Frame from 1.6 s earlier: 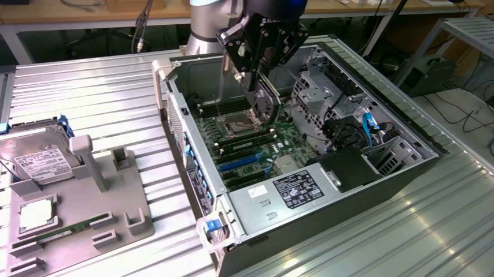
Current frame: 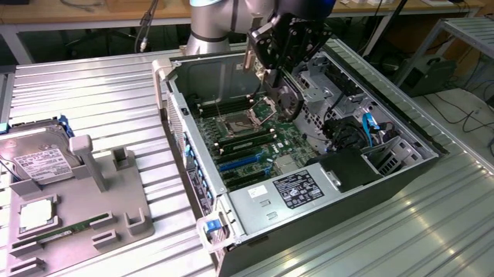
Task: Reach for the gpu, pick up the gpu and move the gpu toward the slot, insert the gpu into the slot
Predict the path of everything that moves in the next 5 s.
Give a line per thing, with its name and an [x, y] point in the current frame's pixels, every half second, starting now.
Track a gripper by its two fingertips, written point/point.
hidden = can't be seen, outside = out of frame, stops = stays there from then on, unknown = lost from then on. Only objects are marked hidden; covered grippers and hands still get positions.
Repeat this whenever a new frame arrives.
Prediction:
graphics card with fan: [276, 83] [283, 81] [290, 78] [290, 78] [290, 78] [290, 78] [289, 78] [288, 77] stops
gripper: [282, 81]/[273, 83] [291, 80]/[283, 82] [296, 79]/[288, 81] [296, 79]/[288, 81] [296, 79]/[288, 81] [296, 79]/[288, 81] [296, 79]/[288, 81] stops

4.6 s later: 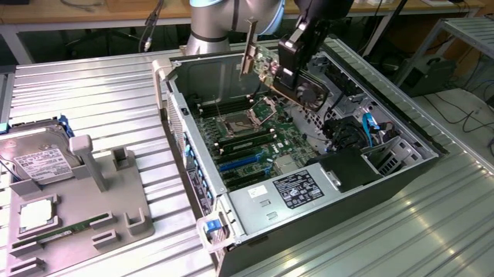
graphics card with fan: [286, 76] [284, 77] [283, 77] [282, 78] [281, 78] [280, 79] [280, 80] [279, 81] stops

